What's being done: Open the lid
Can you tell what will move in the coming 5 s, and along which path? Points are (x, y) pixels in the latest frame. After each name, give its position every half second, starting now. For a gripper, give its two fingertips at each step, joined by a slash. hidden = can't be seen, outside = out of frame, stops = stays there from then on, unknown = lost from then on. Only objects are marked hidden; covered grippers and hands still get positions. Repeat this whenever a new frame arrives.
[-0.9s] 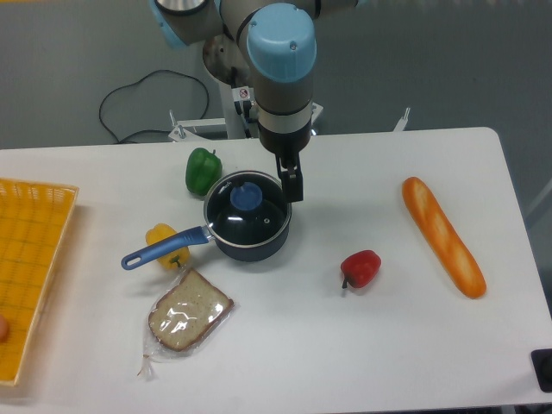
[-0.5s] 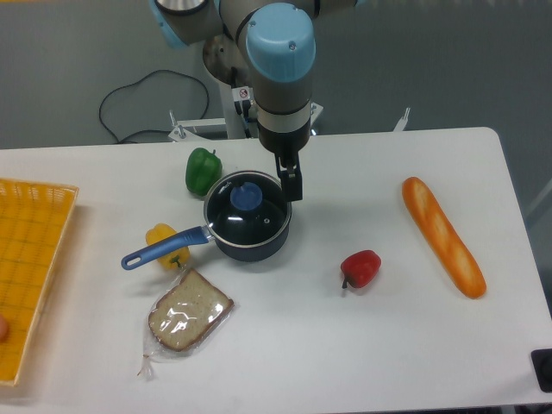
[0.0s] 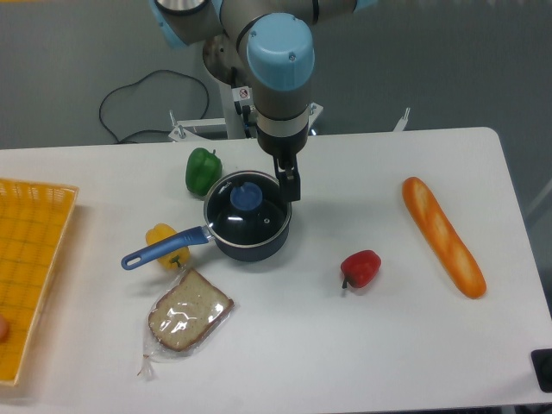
gripper: (289, 198)/(280, 155) (284, 196)/(274, 153) (263, 203)/(251, 162) (255, 214)/(244, 176) (253, 215)/(242, 176) (252, 219)/(240, 181) (251, 220)/(239, 183) (250, 220)/(239, 183) (254, 218)/(240, 181) stops

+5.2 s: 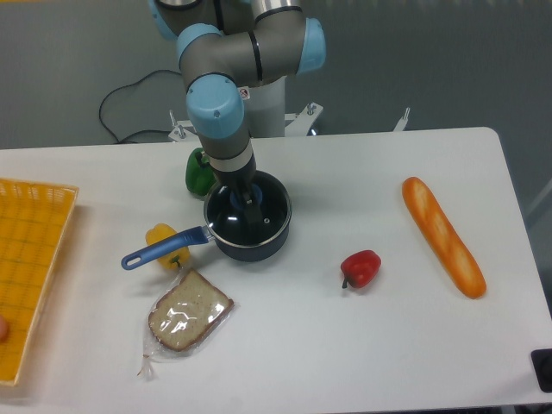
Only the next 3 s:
gripper: (255, 216)/(239, 180) (256, 216)/(240, 180) (256, 216)/(240, 181) (254, 213)/(243, 188) (254, 210)/(244, 187) (255, 210)/(245, 187) (259, 218)/(250, 195)

